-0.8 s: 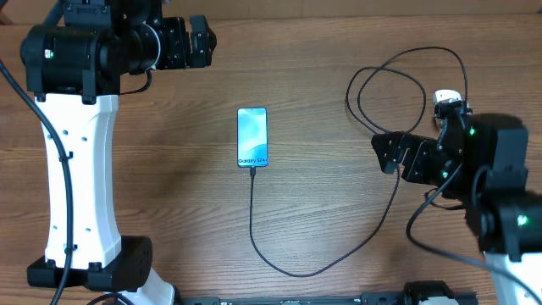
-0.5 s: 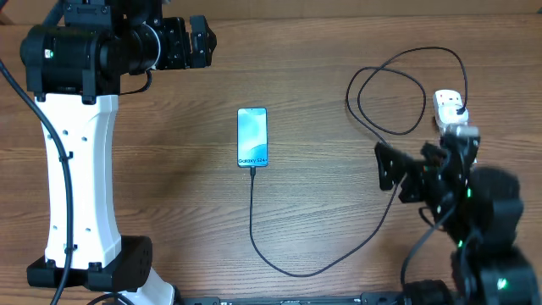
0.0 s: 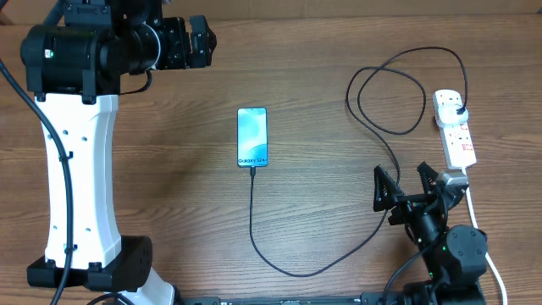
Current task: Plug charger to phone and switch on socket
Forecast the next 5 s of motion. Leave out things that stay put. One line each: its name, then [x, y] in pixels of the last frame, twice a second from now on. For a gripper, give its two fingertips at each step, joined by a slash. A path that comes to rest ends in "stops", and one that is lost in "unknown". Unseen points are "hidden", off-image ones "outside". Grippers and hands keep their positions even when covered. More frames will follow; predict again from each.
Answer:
robot's left gripper: [164, 46]/[213, 41] [163, 46]/[213, 41] [163, 46]/[213, 41] [163, 46]/[213, 41] [160, 54]/[210, 49] [140, 117]/[193, 117] [141, 144]/[193, 151] [150, 166]/[198, 172] [157, 176]/[203, 183] stops

